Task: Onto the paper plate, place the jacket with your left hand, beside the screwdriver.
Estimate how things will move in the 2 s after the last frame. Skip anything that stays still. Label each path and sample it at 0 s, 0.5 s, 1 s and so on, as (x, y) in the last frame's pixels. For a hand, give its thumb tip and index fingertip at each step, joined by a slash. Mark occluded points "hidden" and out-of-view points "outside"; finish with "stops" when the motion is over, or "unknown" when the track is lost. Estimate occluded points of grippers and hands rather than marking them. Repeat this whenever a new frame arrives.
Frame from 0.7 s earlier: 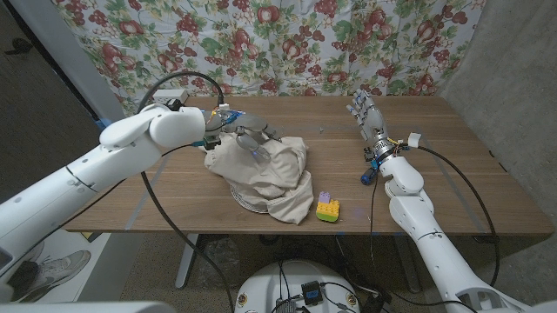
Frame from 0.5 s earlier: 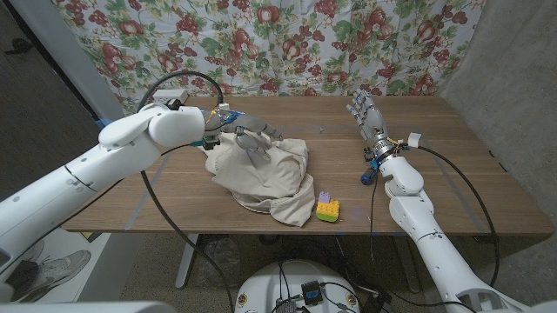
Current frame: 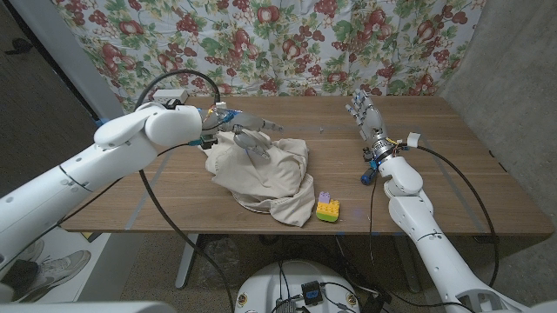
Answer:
left robot hand: (268, 157)/(284, 130) (270, 152)/(284, 123) (272, 147)/(284, 116) (271, 145)/(282, 112) (270, 143)/(280, 108)

